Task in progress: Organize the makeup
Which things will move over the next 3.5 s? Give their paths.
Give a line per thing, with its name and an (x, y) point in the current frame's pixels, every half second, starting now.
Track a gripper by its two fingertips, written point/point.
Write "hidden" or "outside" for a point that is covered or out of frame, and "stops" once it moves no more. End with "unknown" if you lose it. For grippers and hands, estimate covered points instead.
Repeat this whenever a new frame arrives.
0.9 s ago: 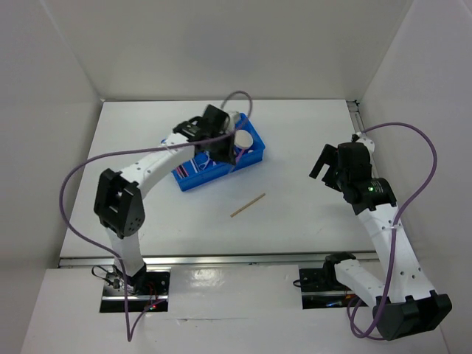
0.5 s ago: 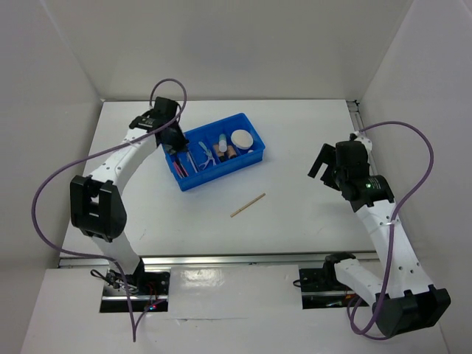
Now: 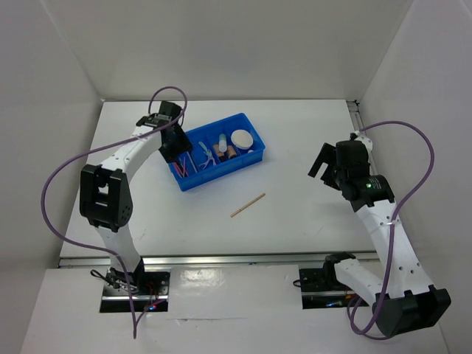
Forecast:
thin tan makeup pencil: (248, 205) (248, 205) (248, 205) (246, 204) (199, 165) (185, 157) stops
robot's left gripper: (177, 160)/(189, 153) (242, 184)/(255, 189) (247, 198)/(253, 202) (249, 201)/(249, 201) (200, 146)/(200, 146) (181, 154)/(182, 154) (174, 151)/(190, 144) unknown

